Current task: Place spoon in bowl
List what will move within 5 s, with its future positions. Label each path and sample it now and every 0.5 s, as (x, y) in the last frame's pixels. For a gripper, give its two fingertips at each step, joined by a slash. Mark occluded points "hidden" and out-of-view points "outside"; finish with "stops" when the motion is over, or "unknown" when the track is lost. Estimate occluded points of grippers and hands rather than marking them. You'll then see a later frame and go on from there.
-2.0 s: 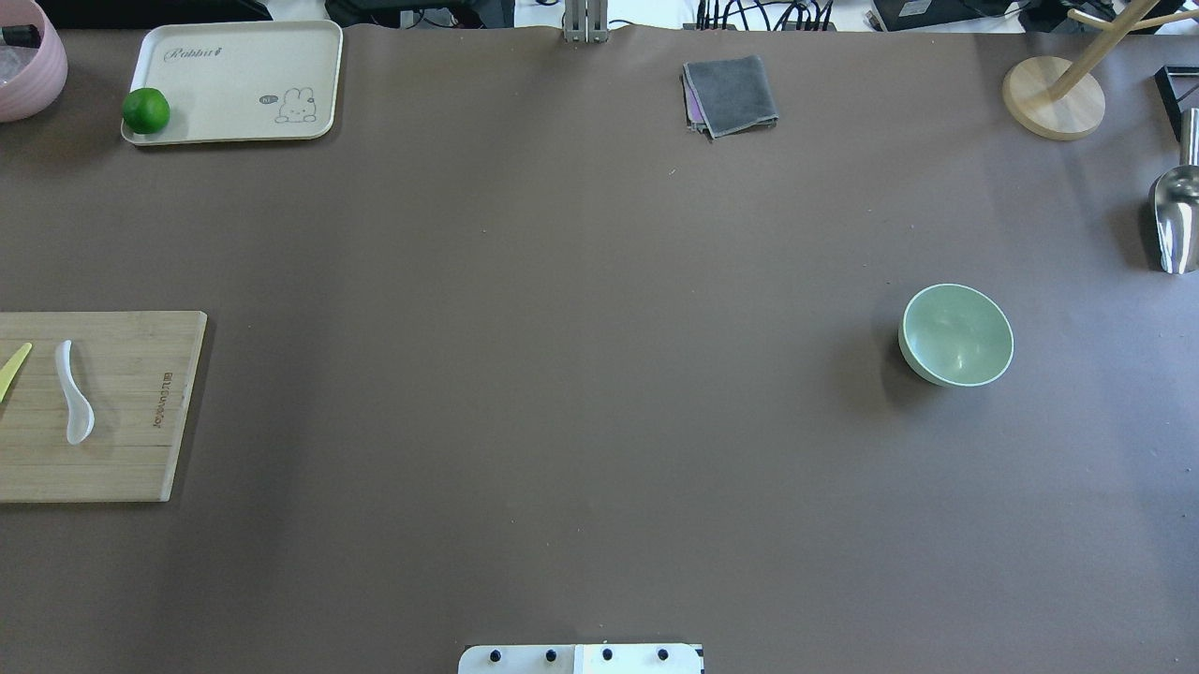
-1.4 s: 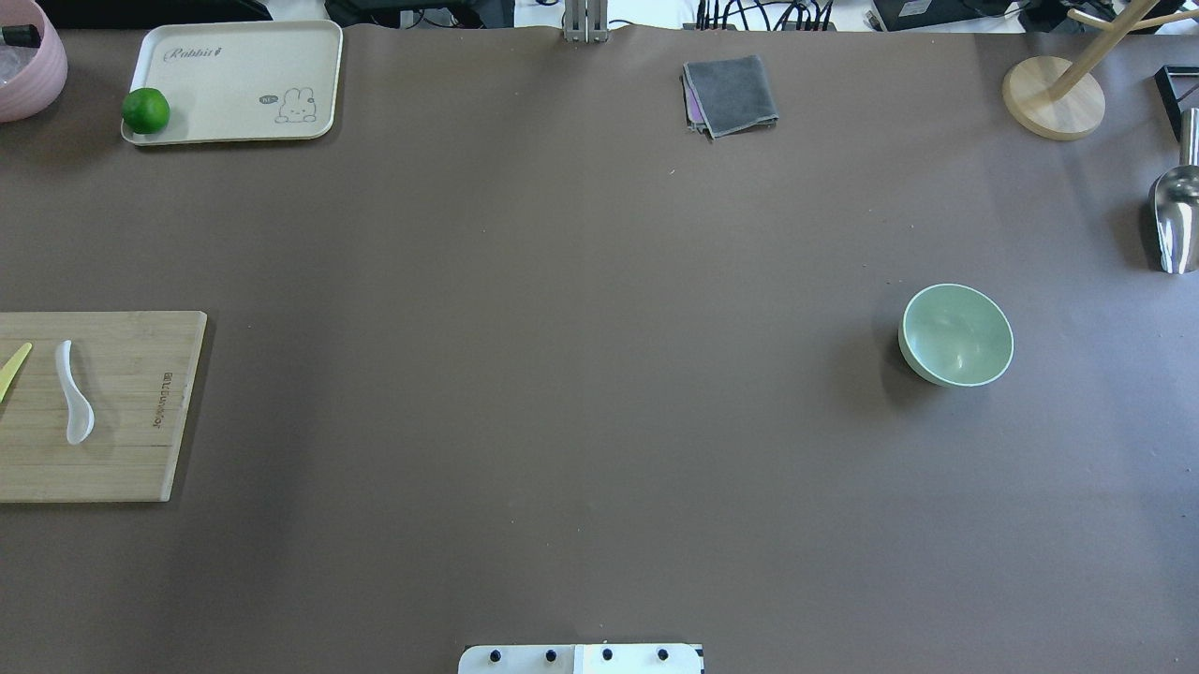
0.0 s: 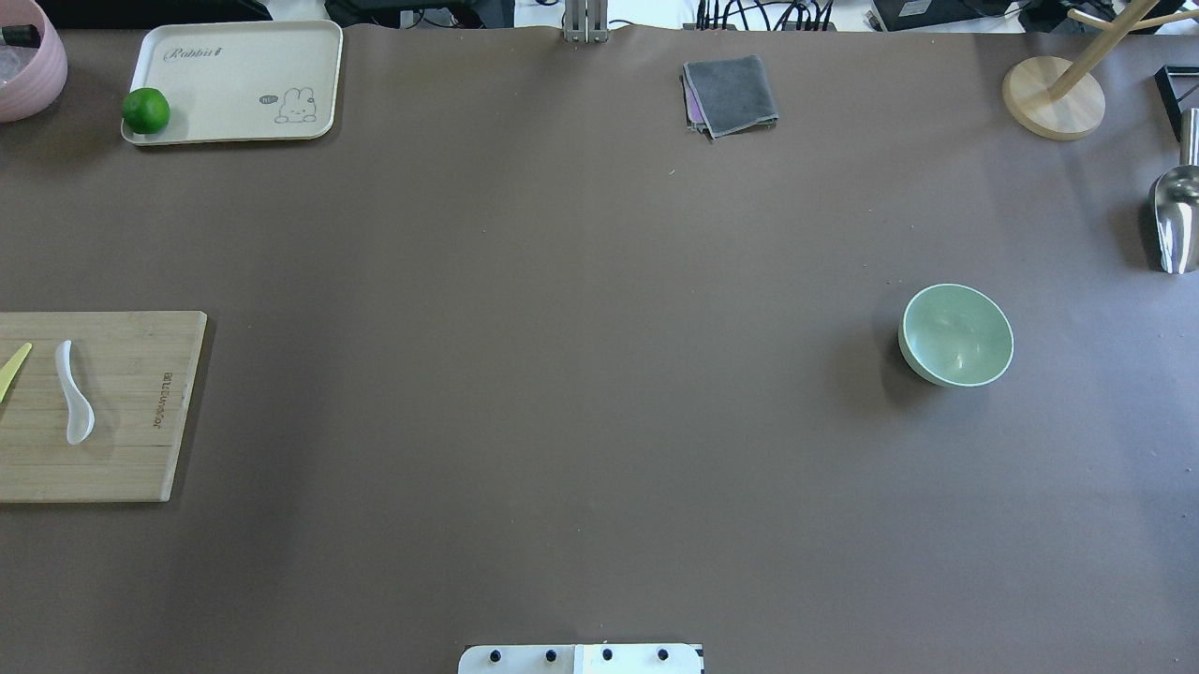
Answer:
light green bowl: (955, 335) (955, 335) (955, 335) (955, 335) (955, 335) (955, 335) (955, 335) (955, 335) (934, 326) (751, 320) (652, 355)
robot's left gripper: outside outside outside outside outside outside outside outside outside/(2, 305) outside/(46, 344) outside/(57, 365)
robot's right gripper: outside outside outside outside (1134, 301)/outside (1041, 321)/(1107, 322) (994, 328)/(1054, 328) (978, 343)/(1019, 343) (949, 328)/(952, 328) (785, 332)/(788, 333) (681, 377)/(684, 378)

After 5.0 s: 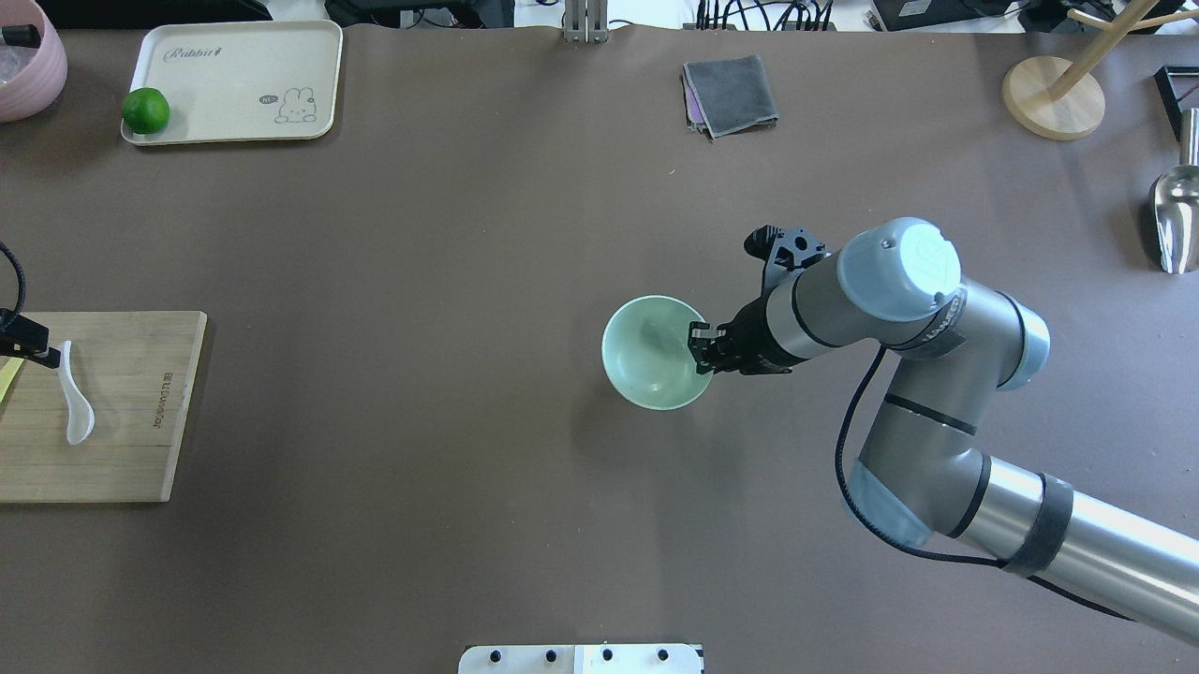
light green bowl: (658, 352) (604, 384) stops
white soup spoon: (75, 395) (75, 395) (75, 395) (75, 395) (74, 396) (75, 392) (124, 363) (320, 346) (445, 349) (511, 360) (578, 371)
robot's left gripper: outside/(55, 363) (10, 386)/(67, 376) (21, 390)/(75, 381) (31, 387)/(78, 379) (42, 384)/(78, 378) (68, 375)/(72, 374) (138, 338)/(143, 337) (333, 319)/(336, 317) (499, 329)/(503, 327) (562, 340)/(575, 334) (441, 332)/(510, 310)
robot's right gripper: (687, 374)/(690, 374) (648, 398)/(652, 398) (636, 398)/(653, 401) (619, 390)/(687, 403) (685, 369)/(758, 386) (766, 341)/(840, 356) (884, 312)/(958, 321) (1028, 305)/(1101, 305) (1130, 313)/outside (1175, 322)/outside outside

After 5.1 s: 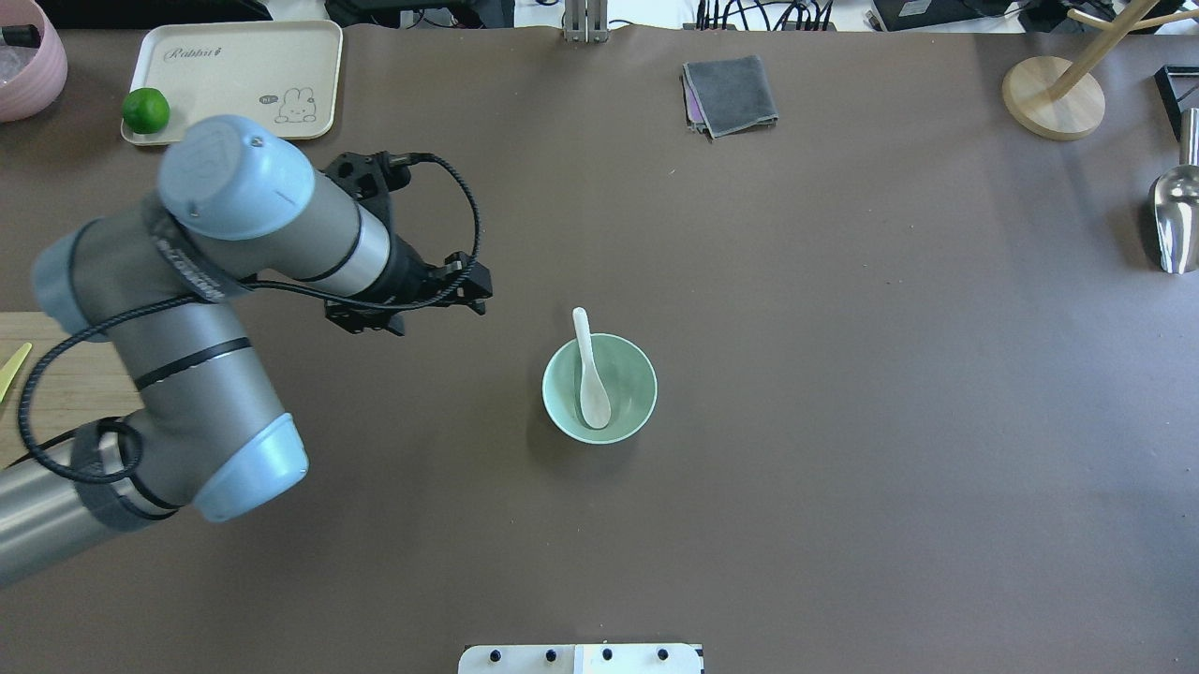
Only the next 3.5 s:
robot's left gripper: (402, 326)/(475, 308) (186, 286)/(263, 297) outside outside outside outside stops

